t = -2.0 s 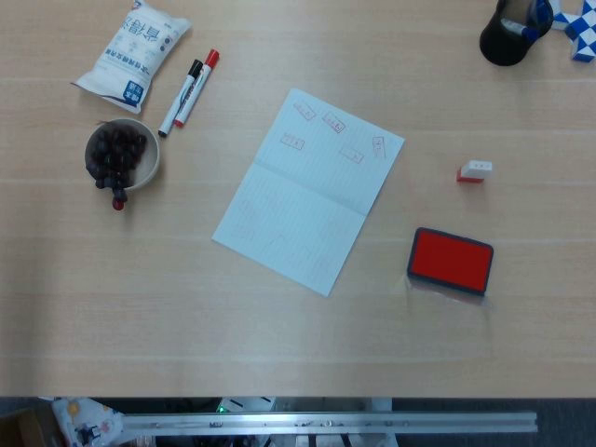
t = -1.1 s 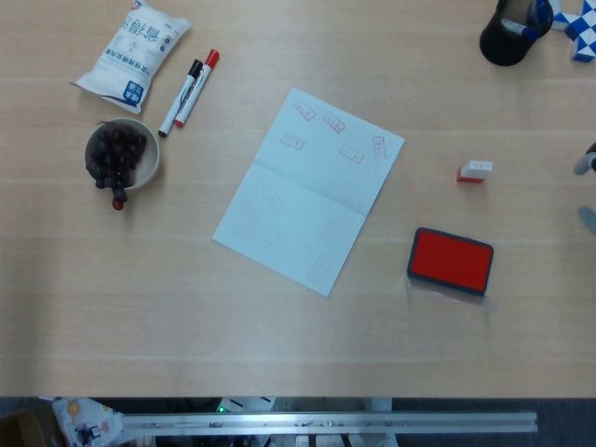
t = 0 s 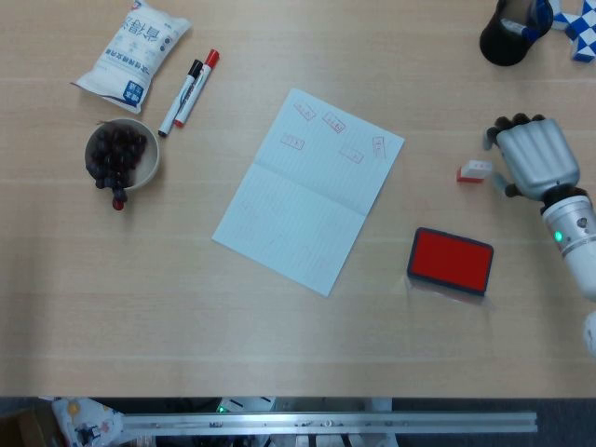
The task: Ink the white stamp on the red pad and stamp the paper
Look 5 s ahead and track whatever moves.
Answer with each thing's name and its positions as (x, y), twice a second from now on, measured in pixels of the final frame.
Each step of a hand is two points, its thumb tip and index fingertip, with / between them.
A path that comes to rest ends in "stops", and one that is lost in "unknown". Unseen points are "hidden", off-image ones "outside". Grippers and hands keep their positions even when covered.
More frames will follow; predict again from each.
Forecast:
white stamp with red base: (474, 171) (474, 171) (474, 171) (473, 171) (457, 194) (456, 235) (454, 246) (452, 249) stops
silver five-fingered robot hand: (496, 177)/(487, 146) (483, 180)/(477, 157) (479, 175)/(475, 159) (479, 174)/(477, 161) (467, 198)/(462, 184) (465, 240)/(458, 226) (463, 252)/(454, 237) (460, 254)/(451, 239) stops

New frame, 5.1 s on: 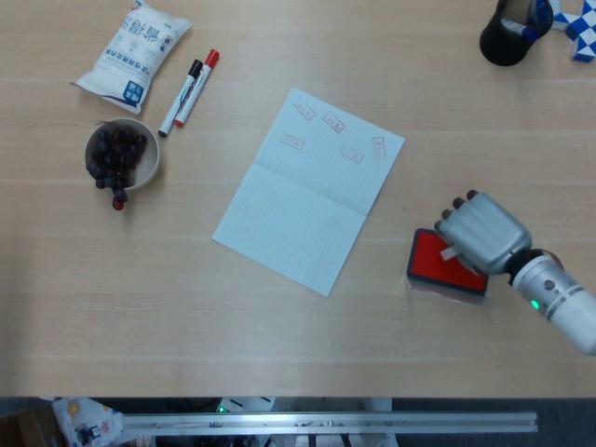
white stamp with red base: (453, 251) (433, 203) (398, 181) (369, 179) (362, 182) (360, 184) (360, 185) (359, 185) (359, 186) (389, 169) (430, 151)
silver five-fingered robot hand: (460, 257)/(452, 242) (444, 207)/(436, 193) (408, 185)/(400, 171) (379, 184)/(371, 170) (371, 186)/(362, 171) (369, 188)/(359, 174) (368, 189)/(358, 175) (366, 190)/(357, 176) (366, 191)/(357, 177) (396, 174)/(388, 159) (437, 156)/(430, 141)

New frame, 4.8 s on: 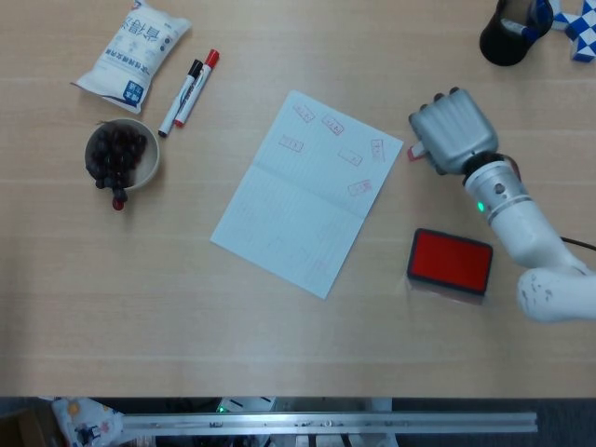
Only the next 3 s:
white stamp with red base: (422, 149) (438, 155) (435, 162) stops
silver five-fingered robot hand: (430, 155)/(423, 139) (444, 161)/(436, 146) (440, 167)/(432, 152) (440, 168)/(430, 153) (440, 167)/(424, 140) (487, 147)/(473, 113) outside

